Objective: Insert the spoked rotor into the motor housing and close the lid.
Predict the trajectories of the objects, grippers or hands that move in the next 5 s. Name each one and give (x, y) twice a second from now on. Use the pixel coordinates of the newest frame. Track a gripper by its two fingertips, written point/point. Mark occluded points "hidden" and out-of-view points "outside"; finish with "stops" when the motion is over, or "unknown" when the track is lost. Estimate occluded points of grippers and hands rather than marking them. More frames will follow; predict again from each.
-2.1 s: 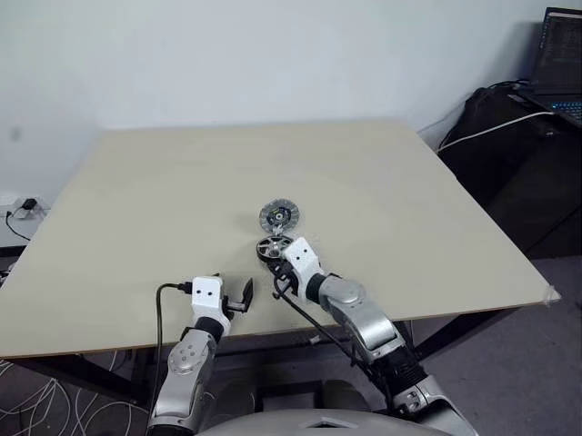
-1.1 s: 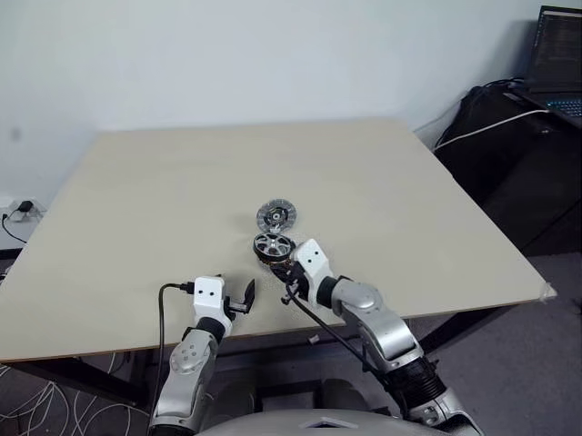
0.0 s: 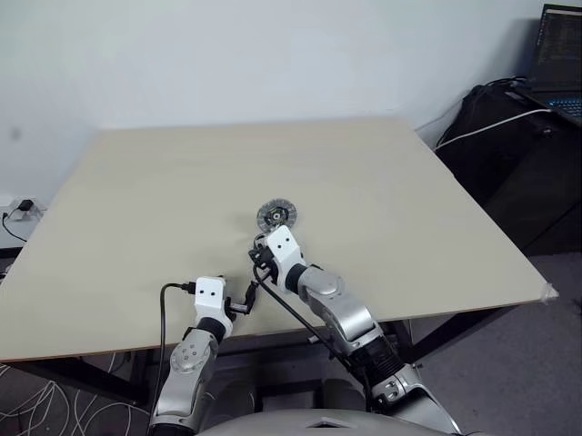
right gripper: (249, 253)/(272, 236) (259, 254)/(277, 237) (261, 256)/(282, 238) (262, 253)/(285, 238) (278, 250)/(292, 241) (293, 247)/(299, 241) (286, 249)/(293, 242) (282, 251)/(288, 244) (285, 251)/(289, 246) (282, 243)/(287, 239) (276, 239)/(282, 233)

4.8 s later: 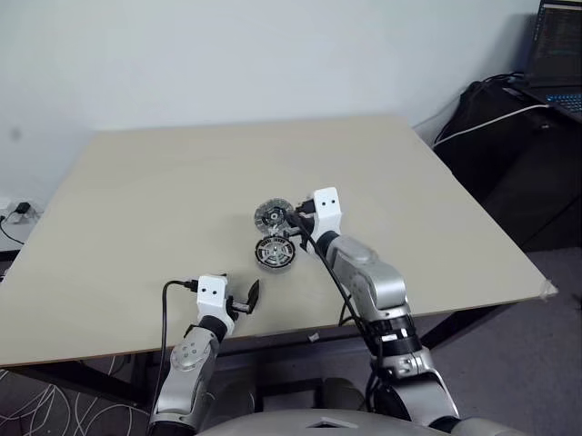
spoked rotor: (275, 251) (275, 251) (275, 251) (275, 251) (275, 251) (275, 251) (275, 250) (277, 249) (296, 245) (301, 260) (294, 267)
round gray motor housing: (276, 253) (276, 253) (276, 253) (276, 253) (276, 253) (276, 253) (276, 253) (277, 253) (296, 249) (299, 264) (292, 272)
round gray motor lid: (274, 215) (274, 215) (274, 215) (274, 215) (274, 216) (275, 216) (276, 216) (284, 216) (314, 218) hidden hidden
left gripper: (226, 273)/(258, 280) (224, 276)/(258, 281) (222, 280)/(256, 284) (232, 277)/(265, 287) (240, 278)/(272, 291) (243, 279)/(275, 292) (243, 280)/(275, 294) stops
right gripper: (283, 233)/(287, 227) (266, 249)/(274, 241) (264, 253)/(272, 244) (271, 253)/(277, 244) (275, 263)/(279, 245) (280, 270)/(282, 246) (281, 270)/(282, 247) (279, 262)/(281, 243) (294, 257)/(298, 241) (292, 274)/(296, 250) (282, 278)/(287, 257)

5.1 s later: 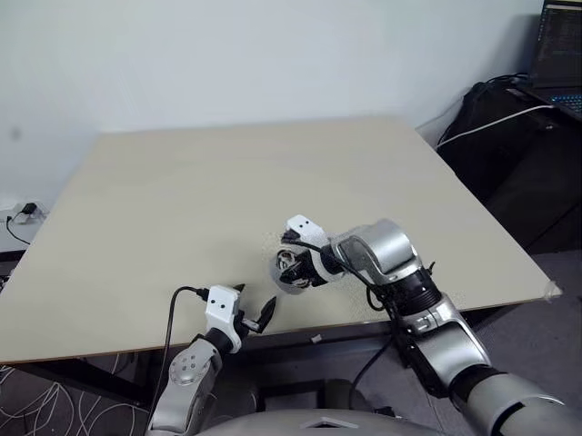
spoked rotor: (292, 267) (279, 266) (278, 270) (278, 271) (279, 270) (279, 270) (279, 270) (279, 270) (279, 270) (279, 270) hidden
round gray motor housing: (290, 272) (280, 271) stops
round gray motor lid: hidden hidden (310, 258) (310, 258) (312, 258) (310, 258) (305, 259) (303, 259) (290, 261) (281, 265) (279, 270)
right gripper: (280, 278)/(285, 258) (270, 272)/(275, 262) (250, 212)/(256, 207) (320, 235)/(325, 213) (330, 247)/(335, 242) (324, 253)/(328, 251) (320, 261)/(325, 259) (309, 267)/(314, 264) (283, 266)/(286, 263) (271, 272)/(276, 269) (274, 270)/(278, 267)

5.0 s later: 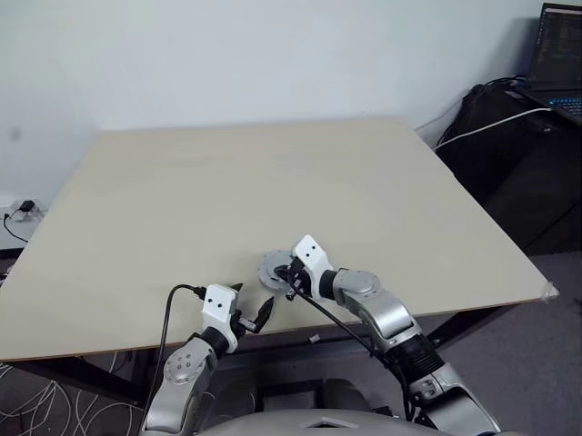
left gripper: (243, 283)/(274, 296) (243, 282)/(274, 295) (243, 281)/(274, 294) (242, 283)/(273, 296) (241, 284)/(273, 297) (242, 283)/(274, 296) (242, 283)/(274, 296) (242, 283)/(274, 296) (238, 266)/(263, 276) (242, 254)/(245, 256) (260, 255)/(262, 258)
right gripper: (274, 270)/(278, 267) (272, 257)/(285, 242) (272, 270)/(287, 242) (270, 279)/(284, 251) stops

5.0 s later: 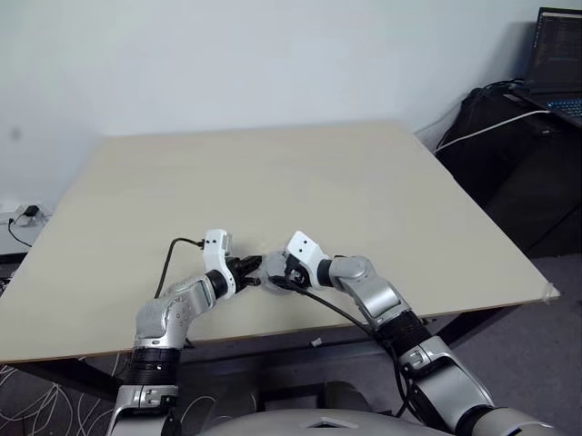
left gripper: (260, 255)/(262, 258) (267, 262)/(270, 264) (263, 261)/(266, 263) (264, 262)/(267, 265) (265, 264)/(268, 267) (266, 265)/(269, 269) (269, 269)/(271, 268) (270, 271)/(272, 267) (266, 270)/(269, 267) (262, 270)/(264, 266) (261, 270)/(263, 266)
right gripper: (268, 278)/(284, 254) (268, 278)/(284, 254) (267, 279)/(283, 255) (276, 280)/(292, 256) (285, 281)/(302, 257) (296, 283)/(315, 259) (292, 278)/(304, 273) (289, 274)/(300, 281) (284, 267)/(303, 280) (274, 268)/(292, 284) (278, 270)/(291, 282)

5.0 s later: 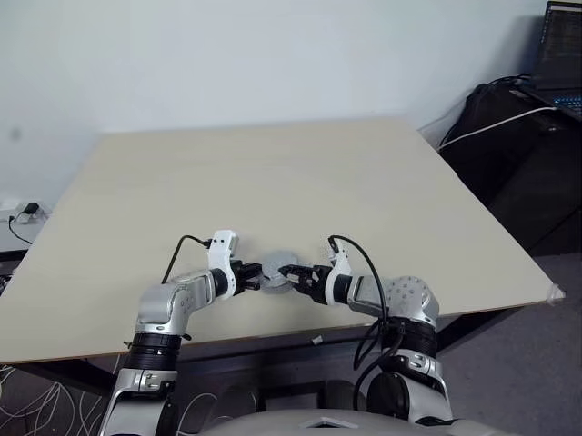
round gray motor housing: (279, 272) (276, 271) (274, 270) (272, 270) (269, 266) (260, 260) (253, 263) (249, 269) (248, 270) (239, 264) (213, 250)
round gray motor lid: (279, 269) (277, 267) (274, 266) (272, 265) (269, 260) (260, 253) (253, 257) (249, 264) (248, 265) (239, 260) (213, 246)
left gripper: (261, 270)/(263, 266) (258, 271)/(261, 267) (263, 256)/(265, 250) (242, 266)/(243, 260) (241, 283)/(242, 276) (242, 277)/(240, 269) (243, 277)/(241, 263) (243, 279)/(241, 263) (242, 280)/(240, 265) (233, 274)/(231, 259) (209, 258)/(206, 244)
right gripper: (278, 270)/(291, 282) (282, 270)/(290, 278) (280, 268)/(289, 277) (279, 267)/(288, 276) (278, 263)/(287, 273) (271, 259)/(281, 270) (265, 262)/(275, 273) (260, 268)/(270, 278) (262, 259)/(271, 270) (266, 254)/(279, 262) (272, 266)/(292, 259)

